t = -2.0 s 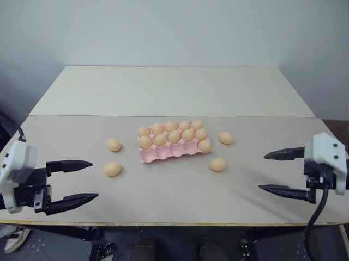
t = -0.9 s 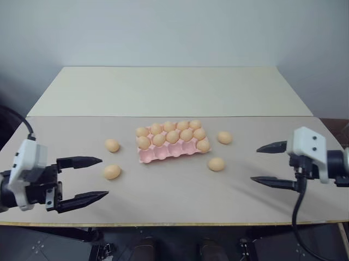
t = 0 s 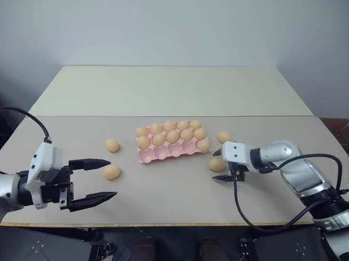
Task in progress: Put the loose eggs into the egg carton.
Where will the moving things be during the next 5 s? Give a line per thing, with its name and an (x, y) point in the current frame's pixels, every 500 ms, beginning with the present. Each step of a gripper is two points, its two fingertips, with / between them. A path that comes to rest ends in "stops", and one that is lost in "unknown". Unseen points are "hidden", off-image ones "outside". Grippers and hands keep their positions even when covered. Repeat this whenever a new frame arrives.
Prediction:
brown egg: (216, 164) (216, 165) (199, 151) (188, 146) (188, 146) (188, 146) (188, 146) (188, 146) (188, 146) (188, 146) hidden
brown egg: (224, 137) (224, 137) hidden hidden hidden (223, 137) (223, 137) (223, 137) (223, 136) (206, 110) (171, 138)
left gripper: (111, 163)/(117, 192) (111, 165)/(118, 195) (111, 165)/(117, 196) (109, 165)/(116, 195) (107, 164)/(113, 194) (101, 165)/(108, 195) (102, 162)/(109, 191) (105, 160)/(112, 190) (106, 161)/(113, 190) (106, 163)/(113, 192) (105, 164)/(112, 193)
right gripper: (213, 155)/(212, 177) (212, 159)/(210, 171) (196, 138)/(190, 153) (191, 125)/(181, 145) (221, 134)/(211, 155) (272, 147)/(261, 170) (248, 130)/(235, 148) (222, 128)/(213, 139) (221, 130)/(215, 139) (207, 105)/(199, 114) (172, 132)/(165, 141)

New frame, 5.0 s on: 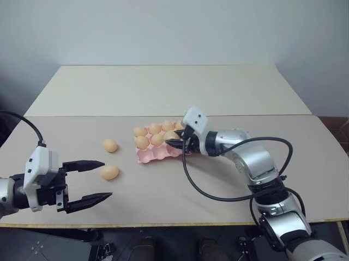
brown egg: (171, 138) (173, 147) (174, 148) (174, 148) (174, 148) (174, 148) (175, 148) stops
brown egg: (111, 172) (111, 172) (111, 172) (111, 172) (111, 172) (111, 172) (134, 157) (158, 142) (161, 150) stops
left gripper: (105, 164)/(112, 193) (104, 165)/(112, 195) (98, 169)/(107, 196) (92, 164)/(104, 188) (105, 165)/(114, 181) (116, 165)/(122, 175) (140, 150)/(145, 160) (164, 135)/(168, 146) (151, 130)/(161, 147) (105, 135)/(117, 153) (77, 144)/(92, 160)
right gripper: (172, 132)/(165, 141) (173, 132)/(162, 150) (209, 142)/(203, 166) (224, 149)/(220, 175) (225, 147)/(219, 172) (225, 145)/(216, 170) (226, 144)/(215, 168) (227, 142)/(214, 166) (231, 143)/(217, 166) (231, 146)/(220, 171) (229, 148)/(221, 174)

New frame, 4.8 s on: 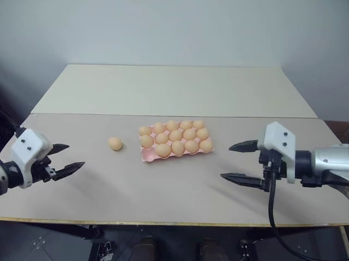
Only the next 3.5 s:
brown egg: (115, 144) (114, 143) (114, 143) (120, 140) (130, 135) (138, 142) (143, 148) (146, 153)
left gripper: (69, 146)/(85, 163) (89, 142)/(101, 156) (108, 139)/(118, 149) (121, 134)/(130, 144) (130, 129)/(141, 140) (128, 129)/(139, 144) (119, 128)/(131, 148) (99, 129)/(111, 153)
right gripper: (228, 148)/(220, 175) (231, 148)/(222, 174) (233, 148)/(223, 173) (235, 147)/(224, 172) (236, 146)/(224, 171) (238, 147)/(226, 171) (242, 147)/(229, 172) (248, 149)/(236, 175)

